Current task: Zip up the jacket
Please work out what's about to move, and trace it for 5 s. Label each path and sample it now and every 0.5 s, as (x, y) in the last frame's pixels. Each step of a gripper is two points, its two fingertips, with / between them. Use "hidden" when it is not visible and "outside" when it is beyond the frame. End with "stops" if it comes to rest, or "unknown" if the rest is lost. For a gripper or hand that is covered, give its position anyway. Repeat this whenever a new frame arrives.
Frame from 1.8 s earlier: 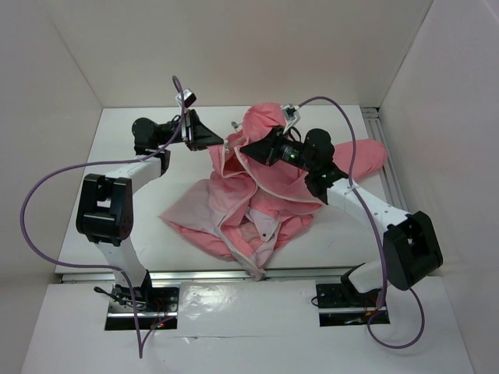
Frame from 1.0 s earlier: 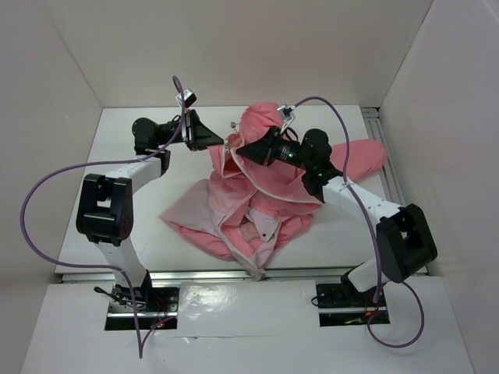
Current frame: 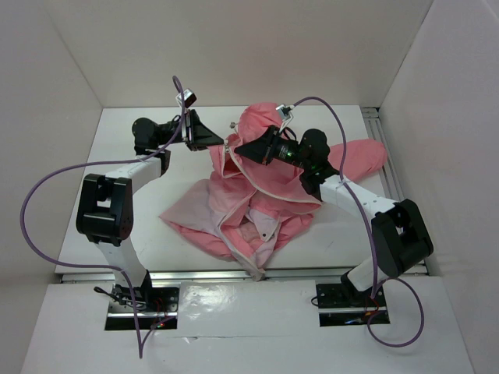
robot's right gripper: (236, 148)/(236, 148) (236, 149)/(236, 149) (236, 150)/(236, 150) (237, 148)/(237, 148) (237, 147)/(237, 147) (236, 147)/(236, 147) (237, 144)/(237, 144) (238, 144)/(238, 144) (239, 142)/(239, 142) (240, 140)/(240, 140) (246, 146)/(247, 146)

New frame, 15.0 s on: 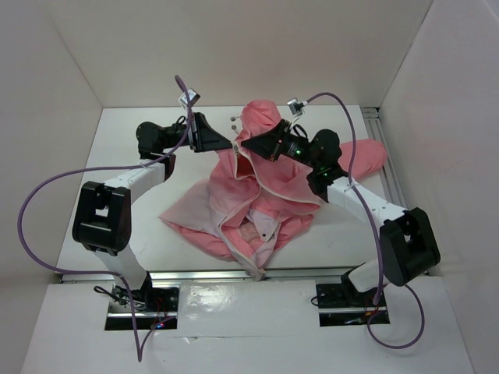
robot's left gripper: (233, 145)/(233, 145) (235, 143)/(235, 143) (232, 135)/(232, 135) (220, 116)/(223, 114) (235, 156)/(236, 145) (233, 135)/(230, 123) (237, 130)/(233, 117) (237, 125)/(233, 115) (236, 124)/(234, 118) stops
robot's right gripper: (242, 141)/(242, 141) (241, 135)/(242, 134) (239, 129)/(240, 129) (241, 114)/(242, 114) stops

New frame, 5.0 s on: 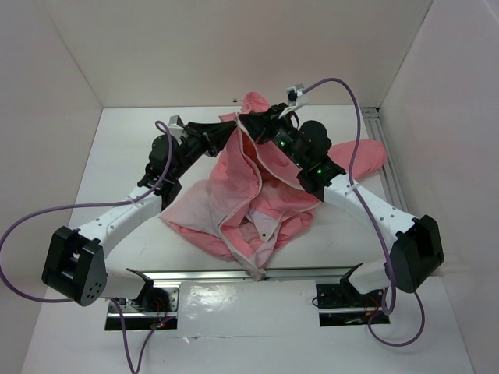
pink jacket: (264, 188) (264, 187) (264, 187) (264, 187) (263, 186) (263, 185) (263, 180) (268, 165) (286, 135) (301, 127) (297, 132)
robot's left gripper: (235, 123)/(234, 122) (234, 121)/(233, 119) (233, 120)/(233, 120) (233, 120)/(233, 120) (233, 121)/(233, 121) (236, 120)/(236, 120) (244, 133)/(244, 133) (248, 168)/(248, 168) (247, 190)/(247, 190) (231, 197)/(231, 197) (221, 204)/(221, 204)
robot's right gripper: (240, 115)/(241, 114) (240, 113)/(241, 113) (239, 114)/(240, 114) (236, 113)/(237, 112) (233, 109)/(234, 108) (234, 98)/(236, 98) (239, 71)/(241, 71) (272, 39)/(273, 39) outside outside outside

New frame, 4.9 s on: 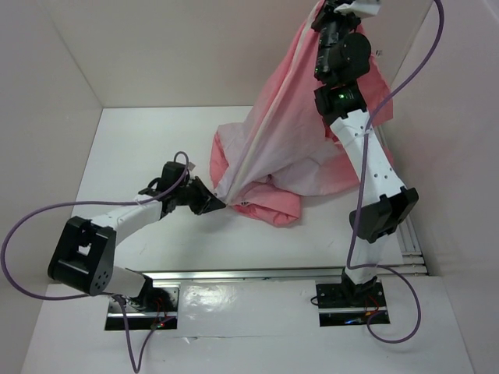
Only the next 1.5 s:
pink jacket: (301, 128) (267, 159) (238, 185) (238, 185)
robot's left gripper: (223, 205)/(223, 205) (181, 166)/(181, 166) (160, 167)/(180, 153) (142, 151)/(165, 141)
robot's right gripper: outside (330, 64)/(331, 64) (307, 141)/(334, 150) (329, 137)/(356, 148)

